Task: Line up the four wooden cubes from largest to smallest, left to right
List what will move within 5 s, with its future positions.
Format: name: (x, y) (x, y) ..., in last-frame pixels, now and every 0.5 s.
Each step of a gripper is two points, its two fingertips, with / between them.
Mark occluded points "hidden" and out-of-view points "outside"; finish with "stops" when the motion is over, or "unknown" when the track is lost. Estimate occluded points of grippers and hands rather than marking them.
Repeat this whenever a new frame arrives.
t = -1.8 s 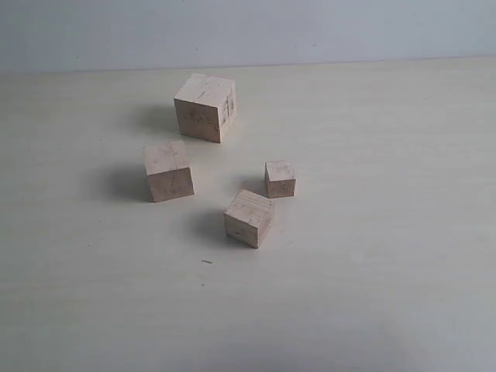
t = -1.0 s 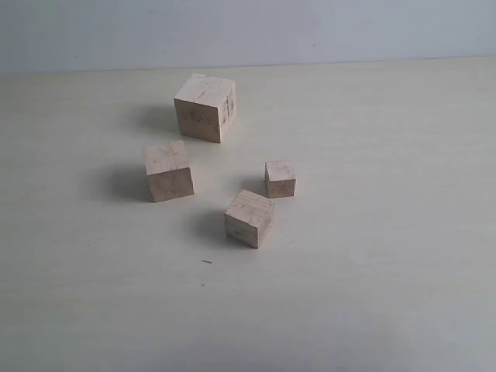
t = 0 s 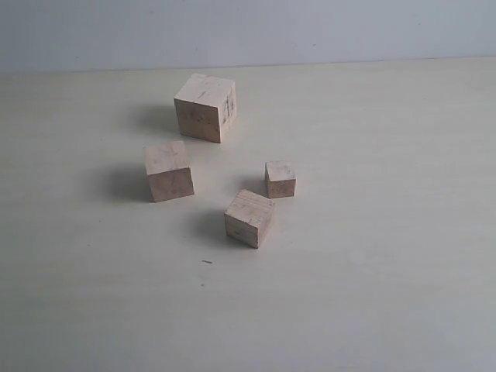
robot's right gripper: outside (431, 56)/(431, 56) (332, 31)/(335, 33) (263, 23)/(280, 20) (230, 53)/(281, 36) (192, 75)/(238, 44) (194, 93)/(234, 58) (200, 113)/(233, 74) (201, 119)/(233, 79) (197, 114)/(230, 75) (197, 121)/(224, 88)

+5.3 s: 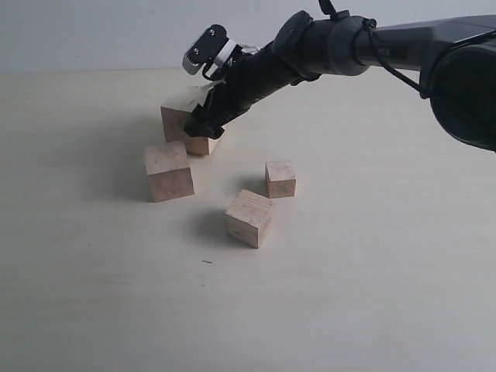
largest wooden cube: (192, 120) (169, 92) (157, 105) (150, 145) (162, 165) (149, 174) (147, 176) stops
second-largest wooden cube: (168, 170) (168, 170) (177, 169) (192, 167) (218, 165) stops
robot's right gripper: (190, 129)/(216, 97) (159, 76)/(188, 47) (80, 127)/(101, 86) (90, 178)/(107, 131) (143, 177)/(159, 136) (121, 186)/(134, 144) (123, 189)/(132, 146) (122, 190)/(134, 149) (122, 193)/(135, 150) (123, 194)/(141, 148) (128, 190)/(151, 145)

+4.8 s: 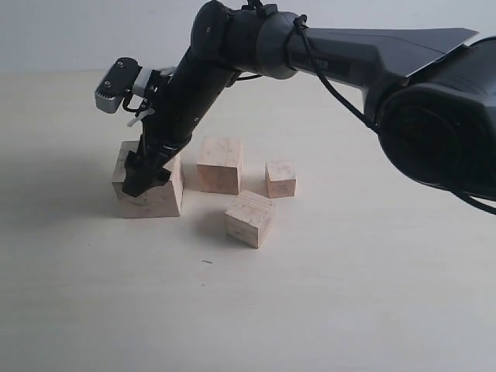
second-largest wooden cube: (220, 165) (220, 165) (220, 165) (220, 165) (220, 165) (221, 166) (223, 168) (225, 170) (221, 174) (212, 179) (204, 183)
robot's right gripper: (128, 190)/(150, 145) (111, 169)/(136, 124) (183, 114)/(203, 83) (224, 104)/(251, 75) (217, 144)/(237, 113) (206, 150)/(229, 113) (207, 164)/(228, 127) (213, 182)/(231, 146) (216, 187)/(228, 163) (209, 193)/(210, 166) (199, 196)/(200, 170)

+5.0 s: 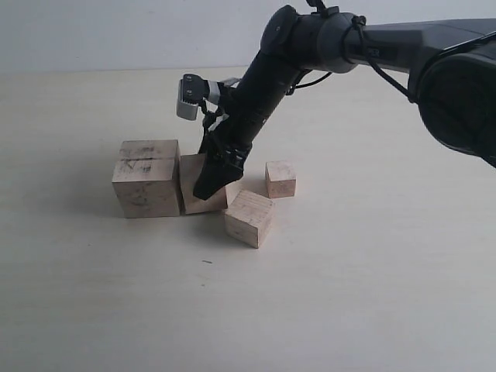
largest wooden cube: (147, 179) (141, 180) (135, 181) (134, 181) stops
second-largest wooden cube: (204, 183) (196, 183) (188, 184) (188, 184) (188, 187) (188, 187) (188, 187) stops
robot's right gripper: (199, 196)/(200, 170) (184, 199)/(188, 172) (183, 197)/(189, 170) (179, 199)/(193, 173) (190, 174)/(204, 148) (228, 166)/(229, 163) (216, 175)/(218, 172) (212, 175)/(214, 173) (232, 148)/(234, 146) (255, 126)/(257, 125) (250, 196)/(273, 175)

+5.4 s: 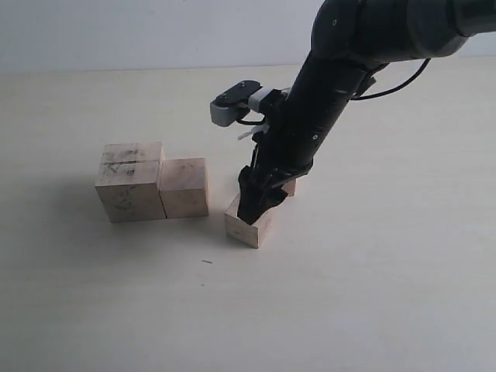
third-largest wooden cube: (250, 218) (250, 216) (246, 201) (237, 192) (227, 193) (223, 190) (222, 186) (219, 186) stops
robot's right gripper: (243, 219)/(267, 191) (243, 232)/(262, 207) (250, 222)/(263, 194) (242, 207)/(247, 180) (232, 212)/(228, 186) (228, 206)/(225, 179) (228, 203)/(226, 177) (223, 203)/(222, 176) (217, 210)/(219, 177) (217, 198)/(225, 163) (240, 168)/(264, 139)

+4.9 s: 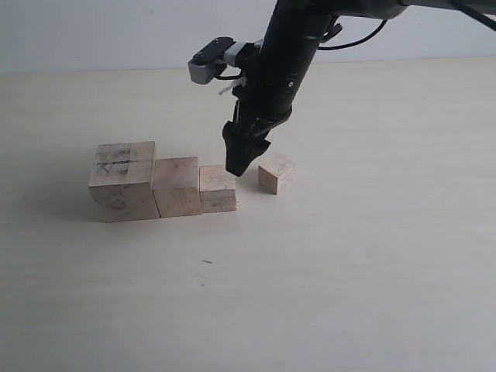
largest wooden cube: (124, 181) (124, 181) (124, 181) (124, 181) (124, 181) (124, 181) (124, 181) (124, 181) (119, 182) (113, 182) (112, 182)
second-largest wooden cube: (177, 187) (177, 187) (177, 187) (177, 187) (177, 187) (177, 187) (177, 187) (177, 187) (173, 187) (168, 187) (166, 187)
third-largest wooden cube: (218, 188) (218, 188) (218, 188) (218, 188) (218, 188) (218, 188) (218, 188) (218, 188) (213, 188) (208, 188) (207, 188)
smallest wooden cube: (277, 174) (277, 174) (277, 174) (274, 177) (270, 181) (267, 184) (259, 186) (251, 188) (246, 189) (241, 190) (240, 194)
robot's right gripper: (232, 172)/(253, 142) (259, 160)/(293, 134) (261, 172)/(291, 146) (269, 189)/(288, 172) (282, 194)/(293, 173) (272, 200)/(273, 177) (261, 203)/(256, 179) (259, 204)/(254, 180) (251, 206)/(247, 183) (247, 208)/(246, 185) (243, 212)/(247, 180)

